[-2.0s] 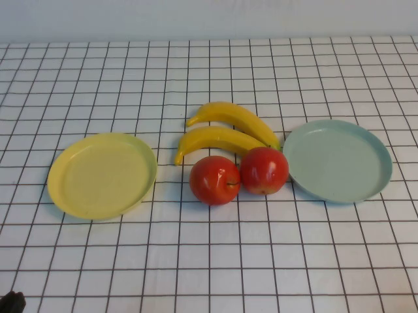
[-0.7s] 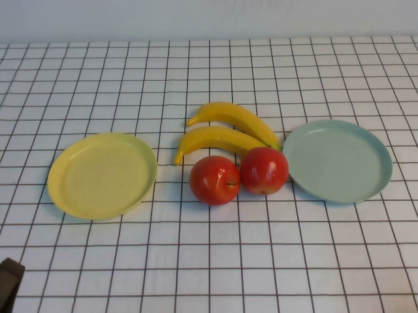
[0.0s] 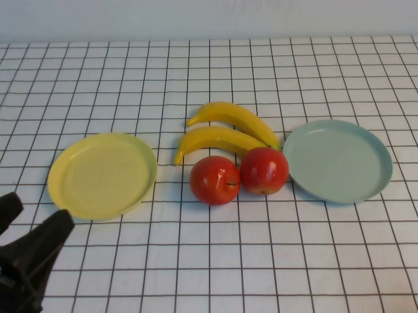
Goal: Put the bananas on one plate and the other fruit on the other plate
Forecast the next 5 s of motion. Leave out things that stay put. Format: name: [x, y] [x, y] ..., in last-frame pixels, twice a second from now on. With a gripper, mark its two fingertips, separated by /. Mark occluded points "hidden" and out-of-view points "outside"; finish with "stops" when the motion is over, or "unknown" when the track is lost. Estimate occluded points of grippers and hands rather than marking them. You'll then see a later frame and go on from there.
red apple with stem: [215, 180] [215, 180] [215, 180] hidden [215, 180] [216, 179] [216, 178] [175, 127] [139, 142] [102, 158] [85, 168]
robot's left gripper: [20, 204]/[59, 218] [73, 173]/[116, 203] [190, 144]/[222, 178] [228, 168]/[253, 203] [225, 159]/[245, 197] [212, 160]/[232, 196] [215, 161]/[232, 191] [162, 109]/[187, 138] [66, 145]/[97, 158] [68, 147]/[103, 161] [54, 119]/[95, 135]

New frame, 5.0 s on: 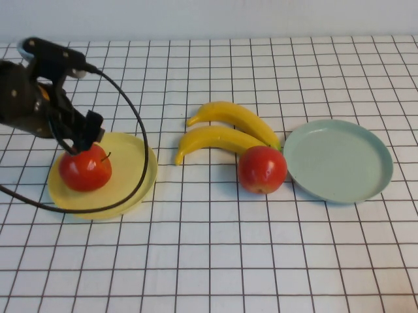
red apple with stem: [85, 168] [82, 181] [86, 191] stops
red apple: [262, 170] [262, 170] [263, 170] [266, 171] [269, 171] [229, 156] [161, 130] [141, 135] [132, 147] [127, 155] [127, 155]
robot's left gripper: [54, 119]/[95, 135] [173, 114]/[208, 140] [253, 139]/[287, 163] [259, 147]/[292, 169] [255, 158]/[286, 181] [256, 159]/[284, 179] [160, 102]/[191, 121] [95, 134]/[131, 144] [92, 98]/[127, 111] [81, 120]/[82, 120] [17, 236]/[17, 237]

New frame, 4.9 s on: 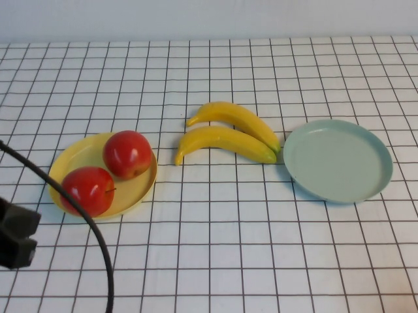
robot's left gripper: [29, 221]/[30, 221] outside outside outside outside stops
robot's right gripper: outside outside outside outside outside outside outside outside outside [295, 155]/[313, 128] [244, 157]/[252, 129]

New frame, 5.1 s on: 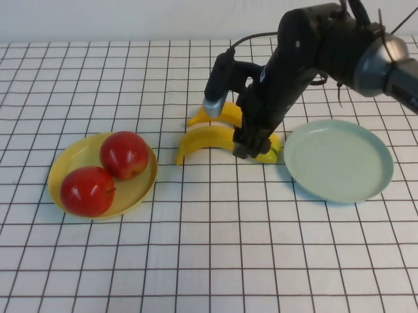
yellow banana: [225, 142] [224, 141] [229, 138] [268, 120] [335, 140] [363, 144] [359, 150] [359, 156] [358, 156] [358, 152] [357, 151]
yellow banana: [237, 120] [238, 120] [238, 120] [238, 120] [238, 120] [238, 120] [238, 120] [239, 125] [237, 125] [236, 123] [251, 122]
robot's right gripper: [239, 152]/[247, 125] [223, 153]/[232, 128] [231, 153]/[238, 139] [259, 125]/[273, 114] [341, 160]/[361, 156] [360, 161]/[385, 159] [320, 102]/[350, 96] [259, 127]/[280, 112] [248, 138]/[267, 123] [245, 136]/[257, 128] [260, 123]/[275, 116]

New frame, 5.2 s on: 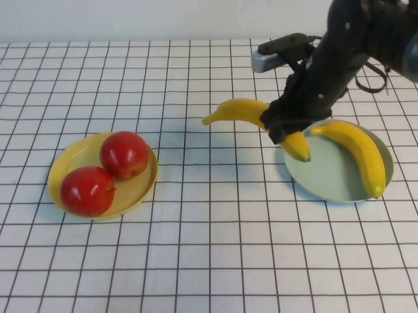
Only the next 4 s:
yellow banana: [262, 121] [282, 132] [301, 143] [321, 153] stops
robot's right gripper: [274, 135]/[291, 129] [336, 172]/[356, 168] [329, 168]/[356, 163] [344, 110]/[347, 109] [394, 90]/[395, 90] outside outside outside outside

